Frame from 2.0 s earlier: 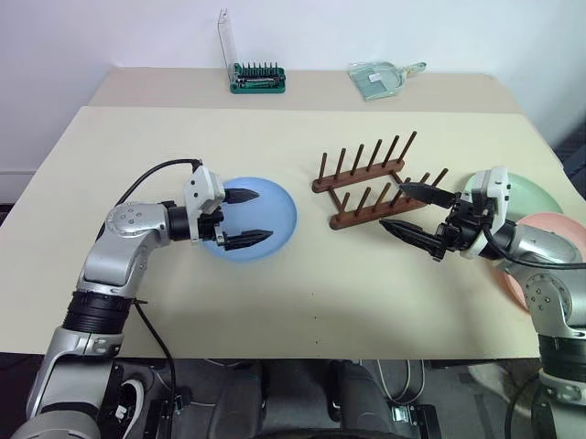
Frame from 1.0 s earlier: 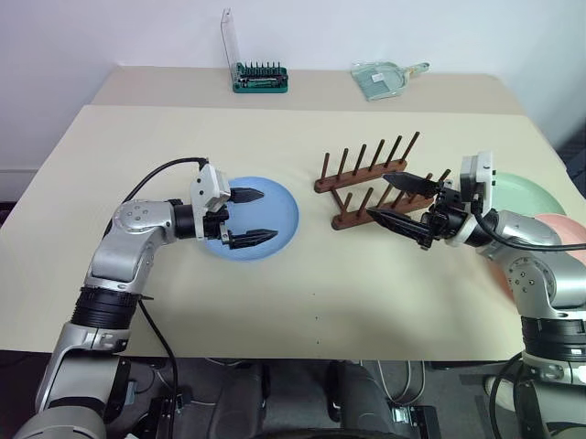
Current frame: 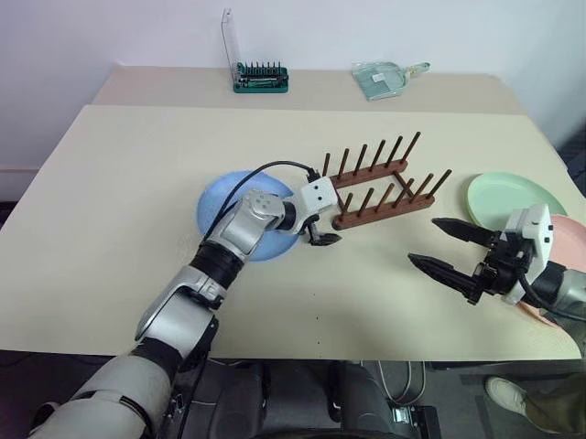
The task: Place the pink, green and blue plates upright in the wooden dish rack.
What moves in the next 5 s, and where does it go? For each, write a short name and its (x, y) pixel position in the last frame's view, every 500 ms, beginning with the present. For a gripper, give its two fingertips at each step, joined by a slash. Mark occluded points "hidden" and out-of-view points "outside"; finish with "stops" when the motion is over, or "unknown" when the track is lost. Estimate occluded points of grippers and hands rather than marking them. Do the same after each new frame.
wooden dish rack: (380, 184) (385, 190) (389, 196) (391, 207) (392, 209) (392, 209) (392, 209) (393, 198) (392, 187) stops
left gripper: (330, 205)/(342, 238) (336, 215)/(348, 239) (340, 222)/(347, 240) (339, 229)/(349, 253) (341, 222)/(349, 248) (349, 225)/(352, 231) (354, 257)/(358, 263) (347, 234)/(350, 238) (341, 220)/(343, 224) (356, 215)/(358, 219) (342, 188)/(346, 230)
right gripper: (431, 220)/(407, 255) (435, 216)/(407, 250) (436, 210)/(407, 245) (434, 205)/(406, 241) (432, 220)/(414, 244) (434, 248)/(431, 253) (417, 252)/(415, 256) (409, 235)/(407, 239) (406, 224)/(404, 228) (407, 228)/(406, 231) (518, 221)/(481, 246)

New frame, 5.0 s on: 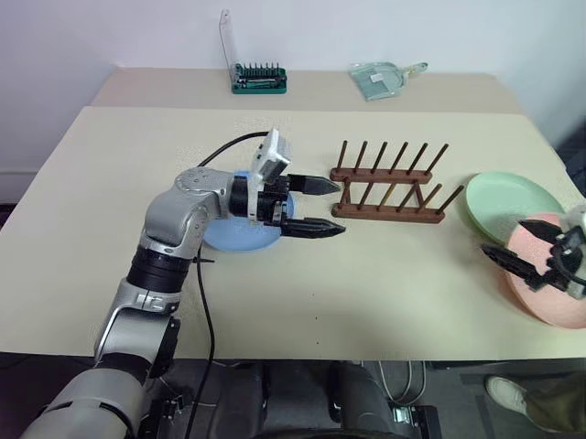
pink plate: (558, 269) (558, 269) (555, 262) (571, 73) (501, 88) (485, 125) (461, 150) (461, 157) stops
green plate: (516, 211) (516, 211) (529, 205) (517, 212) (519, 212) (519, 212) (519, 212) (519, 212) (519, 212) (516, 211) (525, 209)
left gripper: (342, 188)/(346, 230) (351, 188)/(350, 237) (345, 201)/(343, 250) (346, 196)/(347, 244) (332, 191)/(337, 238) (330, 191)/(336, 239) (331, 191)/(337, 239) (331, 191)/(338, 239) stops
right gripper: (518, 221)/(481, 246) (535, 264)/(492, 284) (515, 277)/(509, 282) outside (548, 69)/(546, 75) (524, 108)/(522, 112) (495, 129)/(495, 134) (503, 125)/(503, 132) (533, 166)/(502, 173) (502, 231)/(470, 249) (492, 221)/(489, 225)

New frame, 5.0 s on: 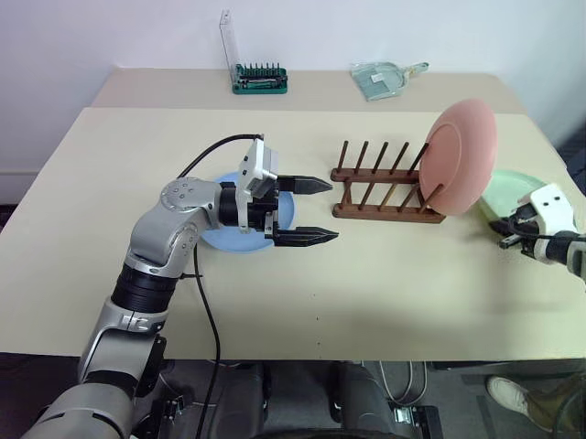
green plate: (525, 209) (509, 145) (477, 71) (438, 104) (432, 111) (438, 113) (432, 130) (422, 143) (414, 154) (412, 153) (417, 152)
left gripper: (332, 187)/(339, 234) (332, 187)/(339, 233) (332, 186)/(339, 232) (331, 186)/(339, 232) (331, 186)/(339, 232) (331, 186)/(339, 232) (331, 186)/(339, 232) (331, 186)/(338, 232) (322, 179)/(331, 224) (227, 145)/(240, 164) (208, 199)/(205, 202)
right gripper: (492, 221)/(489, 225) (501, 142)/(499, 146) (508, 56)/(505, 61) (464, 89)/(463, 94) (455, 91)/(455, 97) (463, 91)/(462, 96) (463, 99)/(461, 106) (467, 95)/(463, 104) (476, 93)/(464, 96) (405, 159)/(406, 198) (394, 161)/(392, 200)

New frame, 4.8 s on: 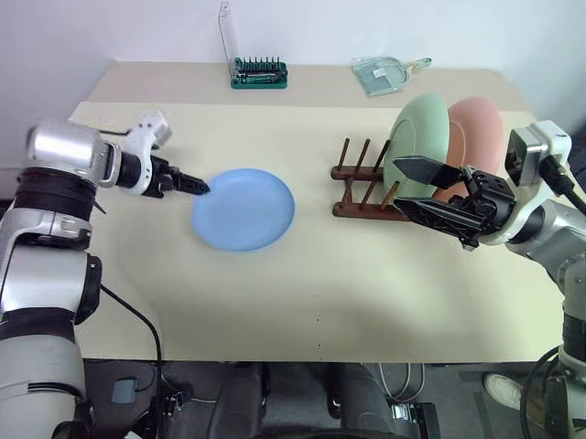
pink plate: (462, 156) (465, 155) (463, 155) (456, 153) (452, 152) stops
green plate: (417, 153) (418, 152) (417, 152) (412, 151) (408, 150) stops
blue plate: (244, 209) (244, 209) (242, 115) (255, 56) (299, 53) (331, 61) (345, 53) hidden (432, 0) (389, 77) (383, 97)
left gripper: (210, 188)/(206, 193) (205, 215)/(202, 216) (201, 138)/(198, 141) (218, 98)/(214, 103) (255, 103)/(252, 109) (276, 99)/(274, 105) (293, 68)/(278, 88) (251, 78)/(234, 79) (233, 138)/(216, 114) (250, 193)/(233, 151) (255, 196)/(238, 153)
right gripper: (393, 161)/(392, 201) (395, 162)/(392, 198) (376, 144)/(368, 180) (339, 113)/(329, 165) (321, 100)/(313, 156) (320, 114)/(319, 149) (320, 126)/(325, 138) outside outside (406, 27)/(405, 34) (397, 51)/(396, 57)

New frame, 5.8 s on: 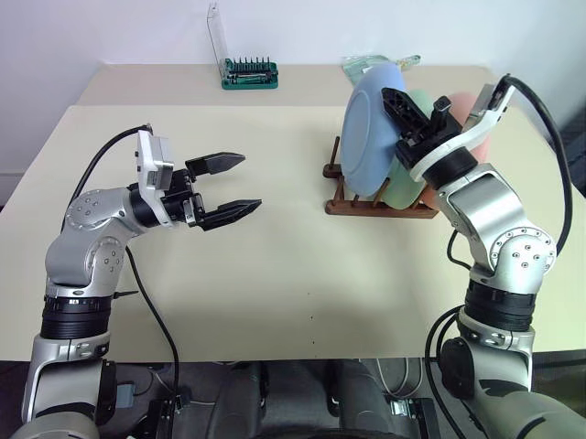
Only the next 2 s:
blue plate: (374, 129) (359, 147) stops
left gripper: (262, 201)/(245, 157) (262, 201)/(245, 157) (265, 205)/(248, 161) (271, 238)/(258, 193) (275, 265)/(265, 220)
right gripper: (383, 89)/(383, 95) (377, 72)/(376, 86) (417, 120)/(403, 145) (410, 197)/(403, 237) (413, 230)/(408, 278)

